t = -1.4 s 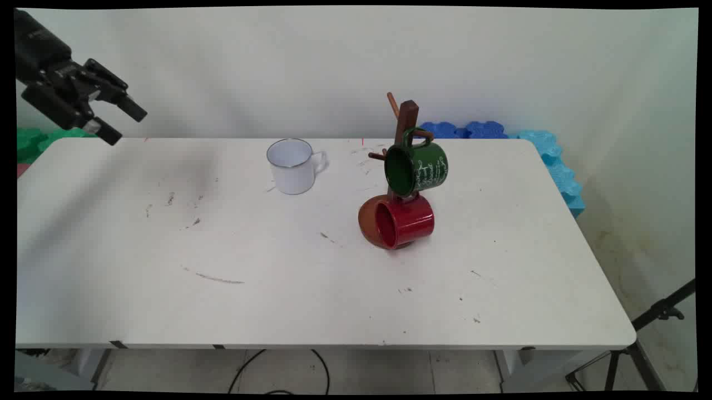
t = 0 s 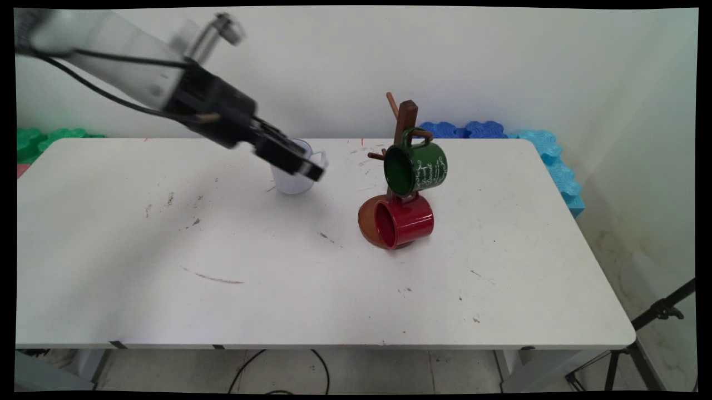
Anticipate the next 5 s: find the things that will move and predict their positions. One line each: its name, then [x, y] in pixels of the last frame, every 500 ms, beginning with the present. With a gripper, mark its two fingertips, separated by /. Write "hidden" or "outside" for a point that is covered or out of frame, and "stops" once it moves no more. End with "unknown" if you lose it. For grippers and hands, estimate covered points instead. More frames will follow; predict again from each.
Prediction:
green mug with white lettering: [416, 166] [416, 166] [416, 166] [416, 166] [416, 166] [417, 166] [421, 166] [425, 166] [432, 166] [431, 174] [423, 185]
black robot gripper: [319, 174]/[307, 154] [391, 189]/[367, 169] [432, 197]/[403, 174] [447, 199]/[415, 177] [452, 199]/[419, 177] [448, 193]/[420, 176] [441, 187]/[425, 177] [436, 182]/[430, 178] [442, 183]/[435, 178] [438, 192]/[432, 186] [427, 206]/[423, 199]

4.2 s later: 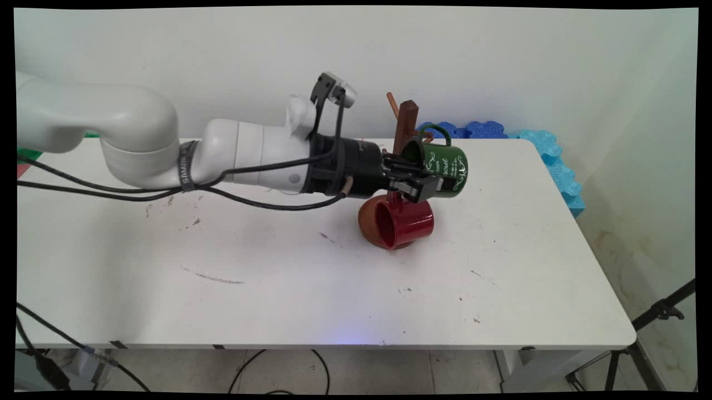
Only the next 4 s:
green mug with white lettering: [435, 167] [428, 178] [421, 190] [364, 182] [320, 186] [292, 191] [283, 196] [286, 202] [289, 207]
black robot gripper: [444, 183]/[437, 178] [433, 197]/[428, 191] [423, 211]/[419, 204] [365, 202]/[363, 195] [318, 207]/[318, 200] [287, 211]/[288, 204] [278, 214]/[279, 208] [281, 219]/[282, 213] [284, 223]/[285, 217]

